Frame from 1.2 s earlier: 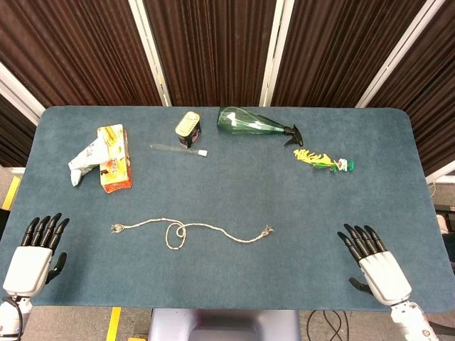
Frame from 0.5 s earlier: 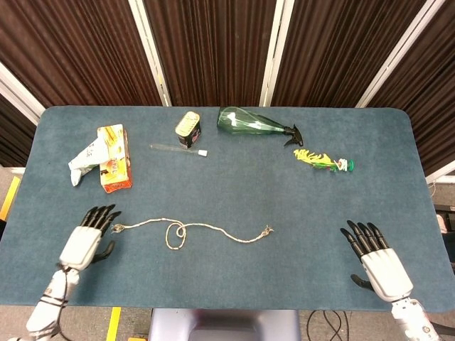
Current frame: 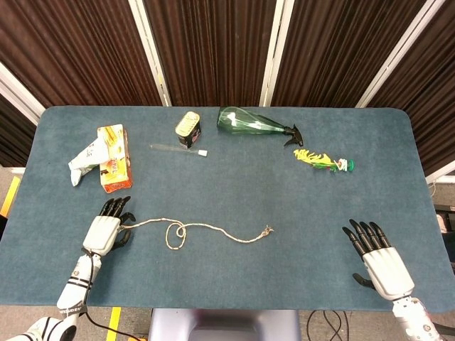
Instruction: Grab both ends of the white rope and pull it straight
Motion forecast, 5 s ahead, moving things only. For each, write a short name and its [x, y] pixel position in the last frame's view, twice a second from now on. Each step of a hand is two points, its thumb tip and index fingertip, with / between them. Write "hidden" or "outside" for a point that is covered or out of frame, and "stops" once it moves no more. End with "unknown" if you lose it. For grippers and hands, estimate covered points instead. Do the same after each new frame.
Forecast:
white rope: [187, 231] [187, 231] [187, 231] [187, 231] [186, 232] [186, 232] [186, 232] [185, 232] [188, 231] [206, 224] [223, 217]
left robot hand: [129, 231]/[134, 220] [125, 229]/[129, 222] [123, 229]/[126, 225] [122, 230]/[125, 226] [119, 229]/[122, 226] [117, 229]/[119, 225] [116, 229]/[119, 225] [115, 228]/[117, 225] [109, 227]/[112, 222] [93, 222]/[96, 217] [91, 223]/[93, 219]
right robot hand: [354, 274]/[343, 227] [354, 275]/[344, 228] [353, 274]/[343, 228] [339, 267]/[328, 228] [304, 249]/[291, 227] [277, 237]/[267, 224] [266, 233]/[259, 225] [266, 233]/[260, 225] [277, 229]/[272, 222] [321, 216]/[315, 207] [357, 215]/[352, 206]

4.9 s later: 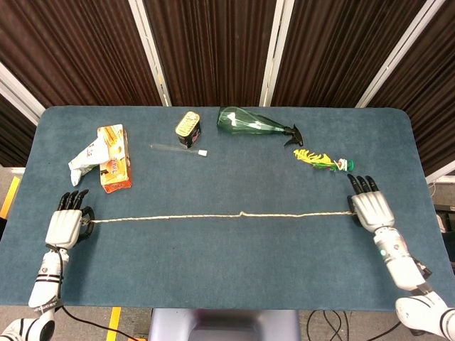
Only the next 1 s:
white rope: [221, 216] [228, 222] [230, 223]
left robot hand: [90, 223]/[92, 218] [95, 224]/[97, 220] [104, 227]/[107, 224]
right robot hand: [355, 215]/[350, 205] [364, 219]/[360, 210] [360, 223]/[357, 215]

